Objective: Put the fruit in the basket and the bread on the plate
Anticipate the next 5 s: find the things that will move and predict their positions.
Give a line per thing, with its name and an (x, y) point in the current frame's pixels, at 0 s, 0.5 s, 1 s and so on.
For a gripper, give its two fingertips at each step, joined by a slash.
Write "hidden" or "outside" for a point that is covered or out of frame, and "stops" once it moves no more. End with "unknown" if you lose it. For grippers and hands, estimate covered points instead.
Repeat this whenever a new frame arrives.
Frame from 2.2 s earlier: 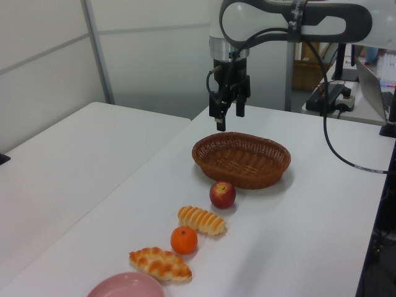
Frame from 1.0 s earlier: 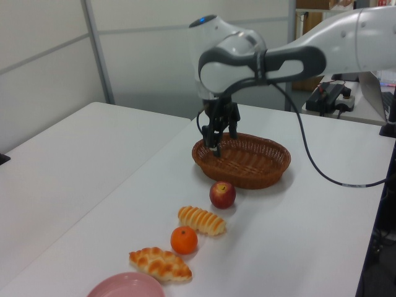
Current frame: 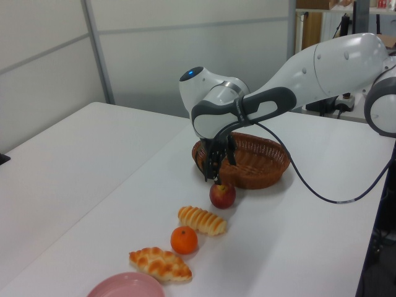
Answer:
red apple: (223, 195) (223, 195) (218, 189) (209, 173) (210, 158) (222, 152) (225, 159) stops
gripper: (233, 165)/(219, 183) (229, 178)/(216, 197) (228, 182)/(217, 199) (211, 162)/(195, 176) (219, 143)/(201, 151) (230, 146)/(212, 153) (230, 146)/(211, 154) (207, 153)/(186, 162) (201, 189)/(180, 203) (189, 222)/(168, 242) (209, 203)/(189, 220)

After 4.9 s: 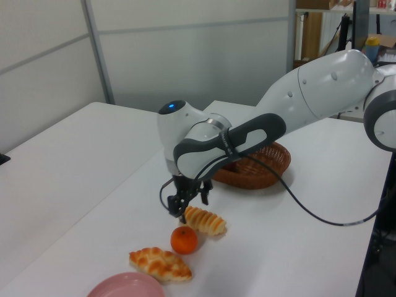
striped bread roll: (202, 221) (202, 221) (201, 207) (175, 220) (149, 265) (140, 289) (139, 292) stops
orange: (184, 240) (184, 240) (184, 240) (184, 240) (184, 240) hidden (184, 240) (184, 240) (185, 239) (188, 228) (196, 180)
gripper: (204, 205)/(183, 222) (215, 212)/(197, 230) (209, 205)/(200, 213) (179, 211)/(171, 219) (159, 262)/(151, 275) (150, 267)/(136, 294) (158, 238)/(139, 265) (183, 209)/(165, 232) (192, 225)/(175, 248) (197, 223)/(184, 240) (200, 167)/(183, 179)

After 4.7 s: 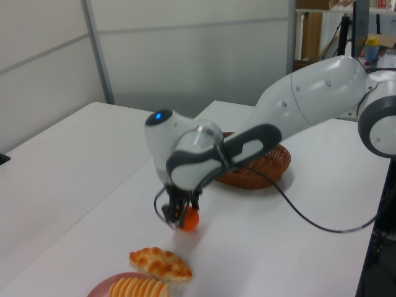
orange: (186, 218) (202, 158) (238, 152) (246, 165) (251, 169) (251, 169) hidden hidden hidden (251, 169) hidden
braided bread: (160, 264) (160, 264) (160, 264) (160, 264) (160, 264) (160, 264) (160, 264) (160, 264) (158, 258) (149, 249) (127, 278)
gripper: (196, 210)/(181, 226) (211, 152)/(196, 163) (247, 146)/(233, 157) (260, 153)/(245, 165) (224, 146)/(206, 159) (192, 204)/(175, 223) (181, 235)/(164, 257) (177, 251)/(162, 272) (170, 251)/(165, 258) (157, 246)/(154, 250) (136, 277)/(133, 282)

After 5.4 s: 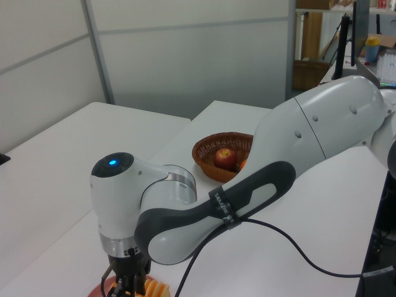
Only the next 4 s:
gripper: (140, 293)/outside (147, 249)/(126, 276) (201, 160)/(179, 179) (238, 127)/(217, 143) (237, 121)/(216, 137) (231, 126)/(208, 139) stops

